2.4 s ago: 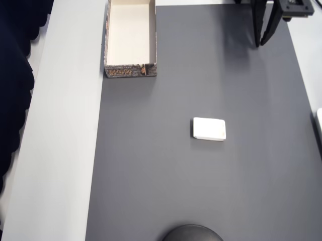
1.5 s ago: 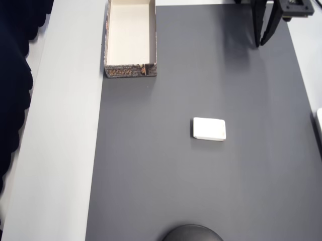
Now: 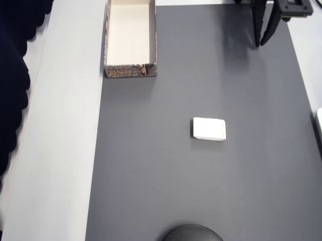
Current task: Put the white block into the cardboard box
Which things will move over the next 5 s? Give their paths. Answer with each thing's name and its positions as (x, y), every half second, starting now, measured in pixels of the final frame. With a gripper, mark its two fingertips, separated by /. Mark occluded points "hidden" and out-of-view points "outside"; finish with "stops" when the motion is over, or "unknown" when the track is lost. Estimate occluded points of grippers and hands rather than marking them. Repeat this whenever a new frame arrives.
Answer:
black robot gripper: (258, 46)/(262, 45) (256, 41)/(260, 39) (251, 33)/(256, 32) (235, 48)/(240, 48) (225, 71)/(230, 71) (217, 95)/(222, 95) (209, 119)/(215, 119) (208, 124)/(213, 124) (208, 126)/(213, 126) (208, 129)/(213, 128) (210, 131)/(213, 128)

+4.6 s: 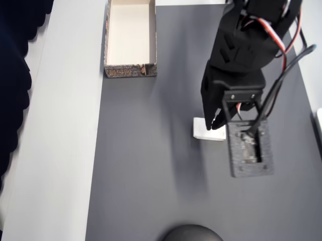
black robot gripper: (208, 130)/(213, 129) (210, 132)/(212, 128) (212, 132)/(213, 128) (208, 132)/(211, 119) (207, 127)/(212, 107) (208, 125)/(212, 104) (209, 126)/(212, 104) (209, 126)/(212, 104) (209, 127)/(213, 105) (210, 129)/(213, 106) (210, 131)/(213, 108)

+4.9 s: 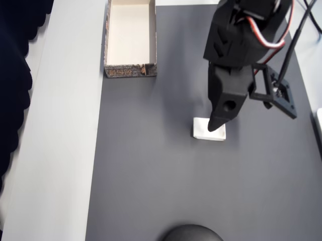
black robot gripper: (210, 131)/(213, 107) (211, 133)/(214, 110) (210, 136)/(213, 111) (209, 140)/(212, 114) (208, 143)/(212, 116) (209, 146)/(212, 118) (208, 146)/(211, 118) (206, 145)/(210, 118) (205, 144)/(208, 117) (205, 144)/(208, 119) (204, 142)/(207, 123)

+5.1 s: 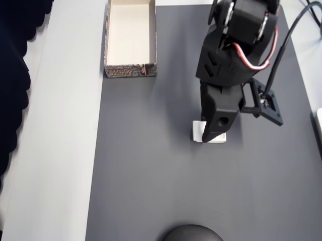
white block: (209, 132) (209, 132) (210, 130) (196, 101) (182, 72) (168, 43) (141, 22) (130, 23) (129, 31) (129, 35) (130, 36)
black robot gripper: (204, 142)/(207, 123) (204, 142)/(207, 123) (205, 139)/(208, 121) (189, 106)/(197, 93) (173, 72)/(185, 64) (157, 39)/(174, 36) (132, 19)/(148, 16) (121, 20)/(138, 18) (122, 30)/(137, 26) (121, 33)/(137, 30) (121, 34)/(140, 31)

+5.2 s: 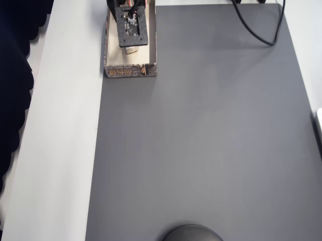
black robot gripper: (121, 34)/(141, 31) (120, 27)/(142, 23) (118, 18)/(141, 15) outside outside outside (258, 53)/(262, 52) (255, 50)/(260, 49) (252, 48)/(257, 46) stops

